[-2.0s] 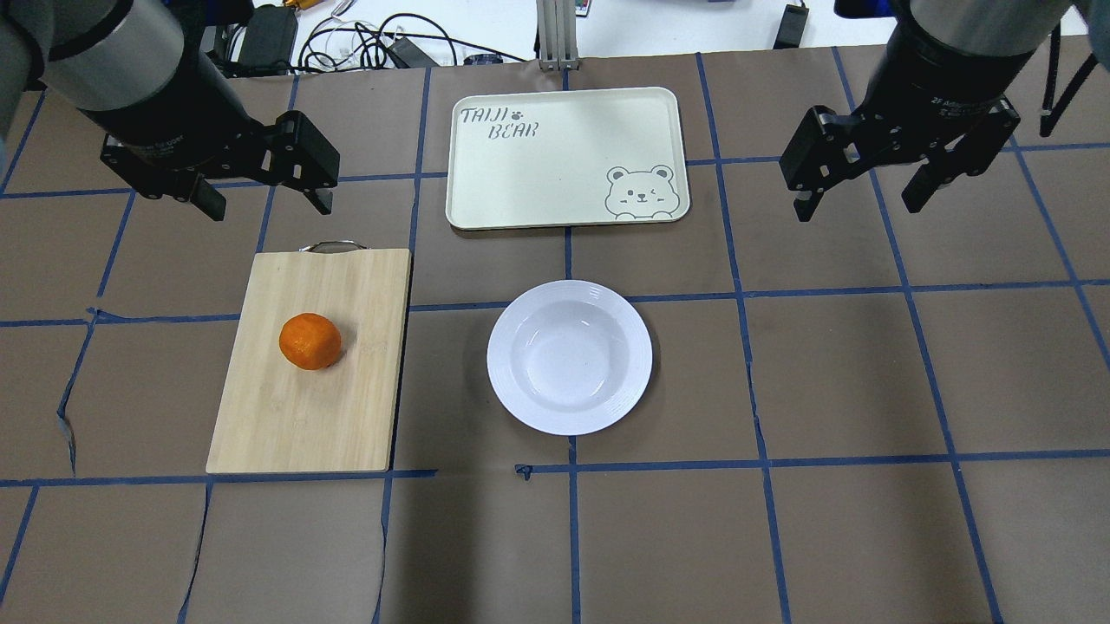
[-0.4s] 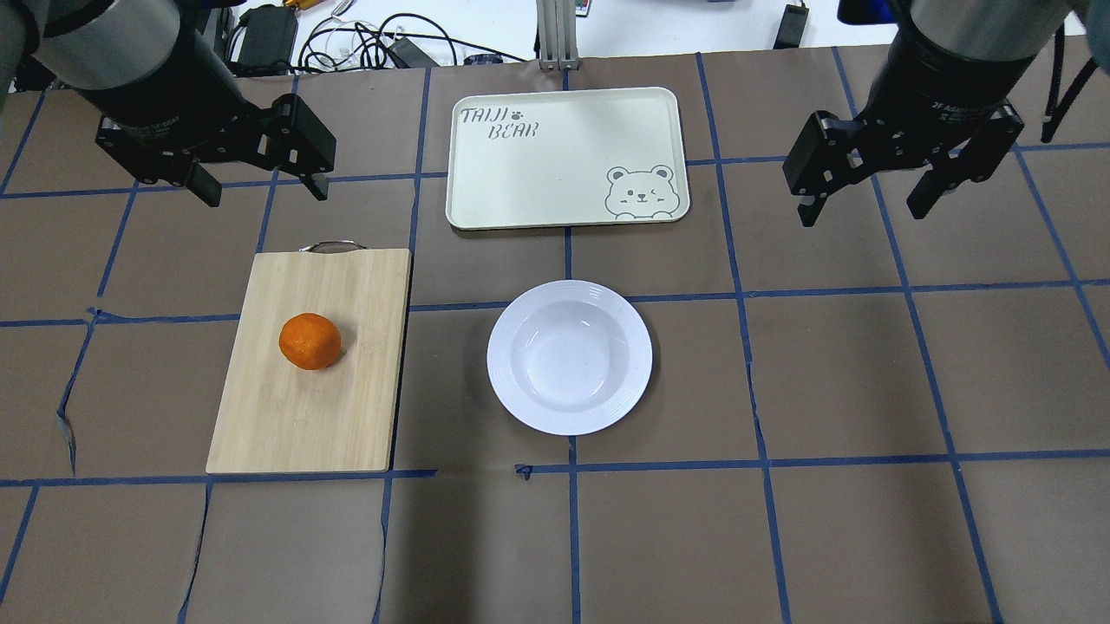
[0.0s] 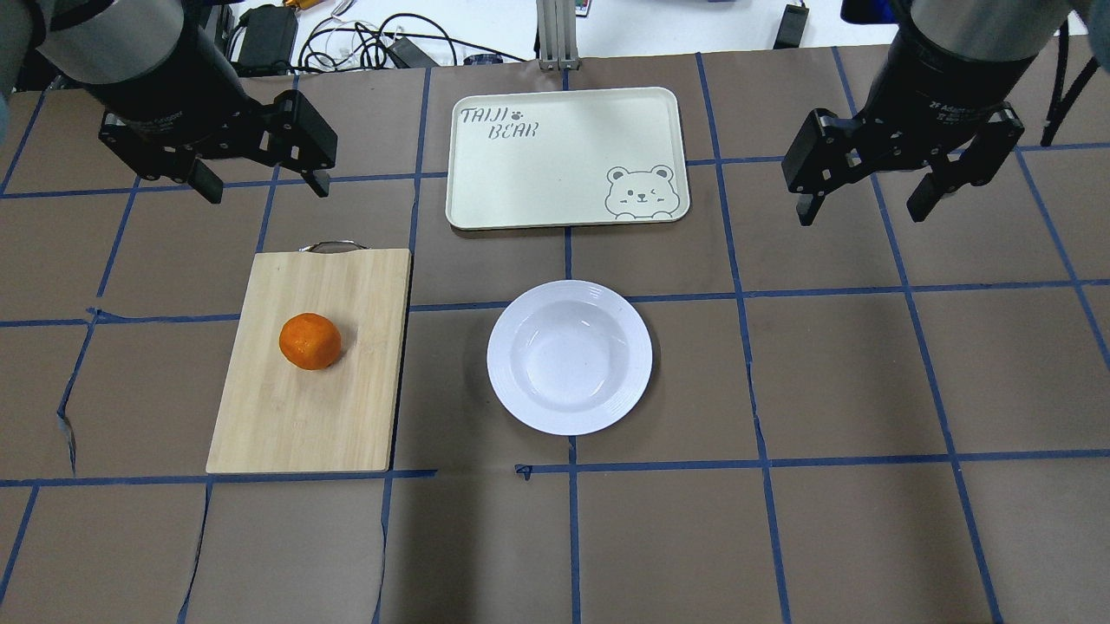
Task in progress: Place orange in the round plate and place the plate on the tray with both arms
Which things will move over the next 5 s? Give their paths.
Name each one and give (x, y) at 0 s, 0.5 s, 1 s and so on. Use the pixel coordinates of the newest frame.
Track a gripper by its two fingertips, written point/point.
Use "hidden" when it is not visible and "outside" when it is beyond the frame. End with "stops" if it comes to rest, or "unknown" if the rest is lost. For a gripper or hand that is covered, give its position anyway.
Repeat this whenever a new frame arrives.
orange: (310, 341) (310, 341) (310, 341) (310, 341) (310, 341) (310, 341) (313, 339) (315, 327) (352, 307) (459, 326) (546, 349)
robot's left gripper: (222, 195)/(320, 188) (228, 198)/(324, 191) (251, 220)/(338, 214) (270, 271)/(344, 269) (261, 330)/(329, 328) (270, 345)/(332, 344) (286, 345)/(338, 345) (290, 335)/(339, 334) (321, 318)/(373, 312) (432, 337)/(483, 318) (539, 369)/(585, 340)
robot's right gripper: (805, 218)/(907, 216) (807, 216)/(909, 216) (807, 215)/(909, 214) (797, 216)/(897, 216) (750, 244)/(833, 245) (693, 290)/(762, 297) (656, 323)/(715, 333) (635, 319)/(687, 332) (618, 310)/(667, 323) (614, 313)/(658, 325) (634, 302)/(686, 312)

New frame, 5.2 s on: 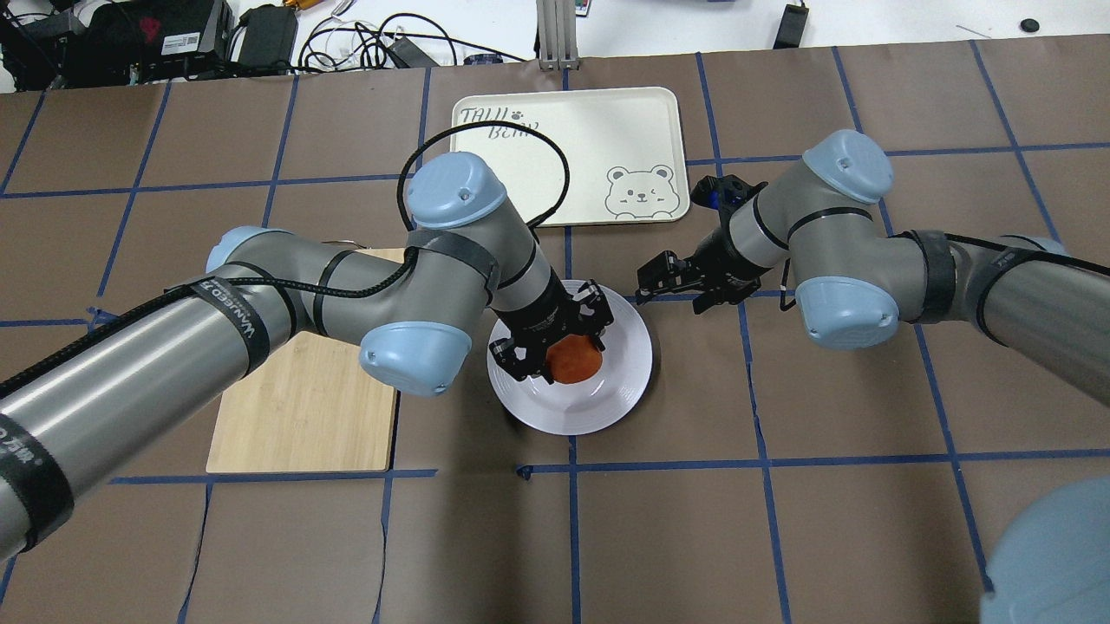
orange: (572, 357) (574, 369) (574, 366) (579, 377) (578, 371) (579, 373) (575, 372) (572, 360) (572, 339) (577, 311) (573, 246)
white round plate: (569, 357) (569, 357) (569, 357) (569, 357) (569, 357) (569, 357) (567, 357) (567, 349) (567, 330) (572, 303) (567, 238)
robot's left gripper: (552, 375)/(597, 345) (553, 388)/(597, 362) (540, 358)/(599, 322) (438, 297)/(520, 276) (301, 242)/(394, 237) (267, 209)/(361, 204) stops
robot's right gripper: (639, 300)/(691, 309) (643, 301)/(696, 309) (641, 303)/(694, 312) (625, 307)/(678, 317) (613, 322)/(664, 332) (596, 341)/(643, 348) (599, 347)/(630, 350) (612, 343)/(617, 343) (610, 328)/(614, 329) (618, 303)/(622, 304) (616, 244)/(619, 246)

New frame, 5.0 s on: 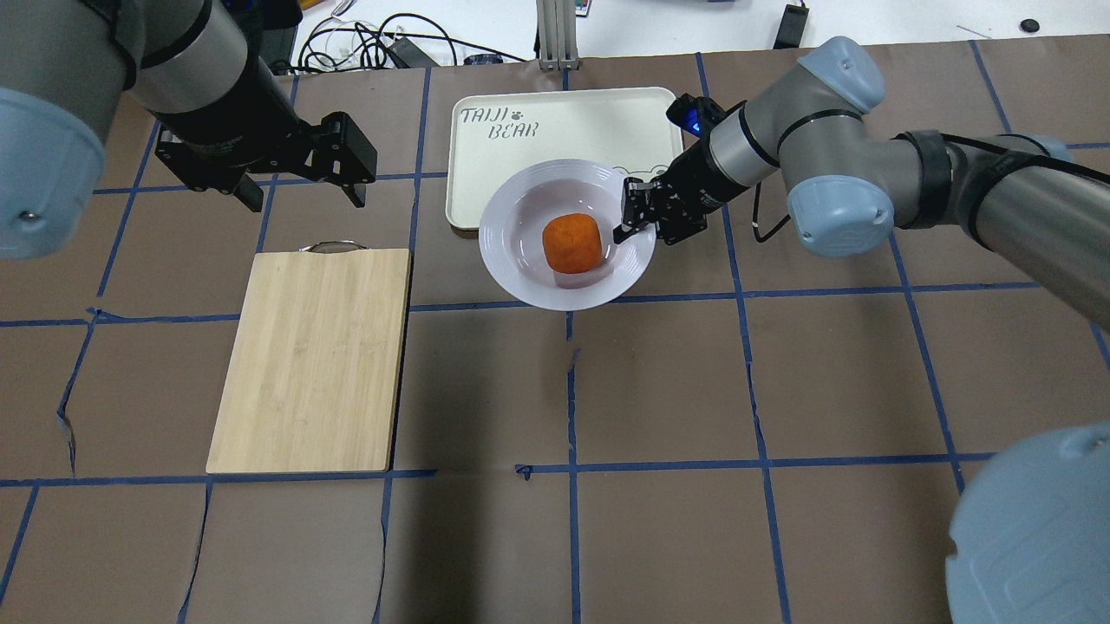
orange: (572, 243) (567, 208) (574, 184) (585, 166) (584, 158) (582, 157) (579, 160) (561, 164) (567, 169) (576, 170) (579, 165)
white round plate: (567, 234) (562, 200) (569, 175) (581, 157) stops
robot's right gripper: (616, 241)/(619, 243) (607, 204)/(611, 205) (617, 182)/(620, 184) (623, 168)/(626, 170) (622, 160)/(625, 162) (620, 159)/(623, 161) (619, 162)/(623, 164) (618, 153)/(646, 169) (640, 139)/(682, 152) (675, 124)/(733, 136) (731, 138)/(807, 147)

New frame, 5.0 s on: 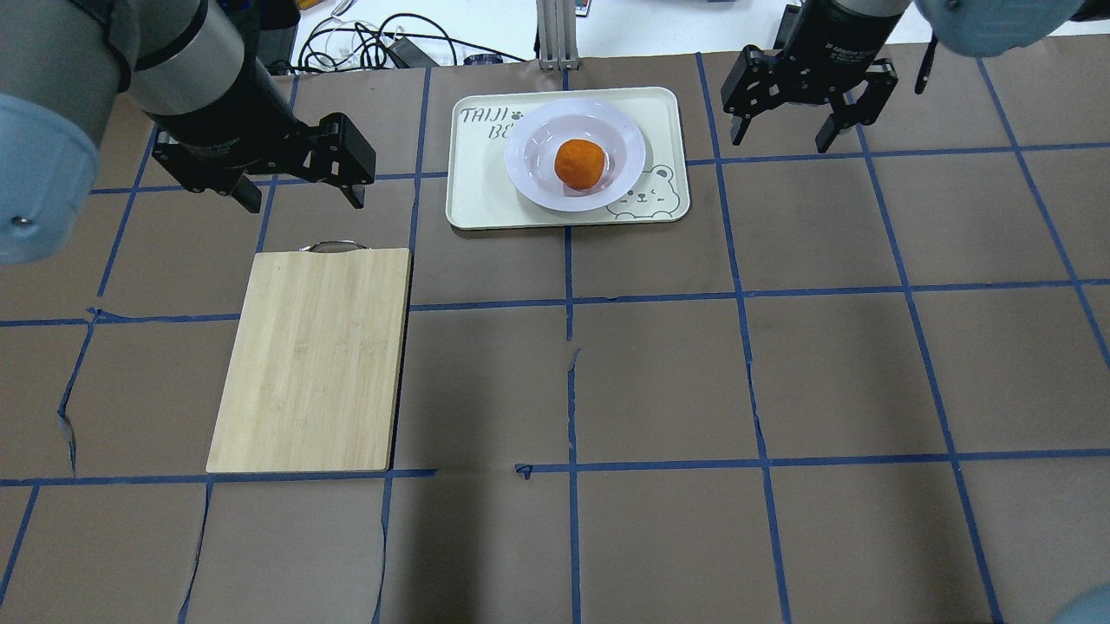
robot's right gripper: (735, 140)/(813, 149) (785, 159)/(883, 168) (794, 165)/(895, 175) (801, 171)/(904, 180) (797, 179)/(900, 194) (797, 187)/(899, 201) (792, 198)/(895, 205) stops

